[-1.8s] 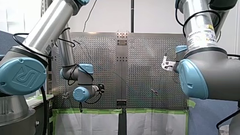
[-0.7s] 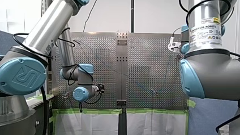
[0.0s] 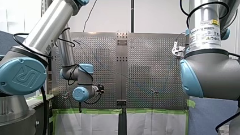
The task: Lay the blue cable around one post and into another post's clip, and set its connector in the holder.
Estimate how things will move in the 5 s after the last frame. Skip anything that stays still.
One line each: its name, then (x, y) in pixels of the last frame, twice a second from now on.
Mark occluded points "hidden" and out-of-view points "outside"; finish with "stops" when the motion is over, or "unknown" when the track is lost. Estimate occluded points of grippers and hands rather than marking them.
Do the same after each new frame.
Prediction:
robot's right gripper: (184, 53) (181, 56) (181, 57) (180, 57) (182, 57) (180, 58) (179, 57) stops

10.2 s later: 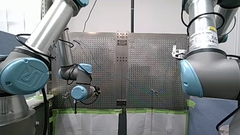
robot's right gripper: (178, 56) (178, 57) (178, 57) (177, 57) (175, 57) (173, 57) (176, 58) (179, 57) stops

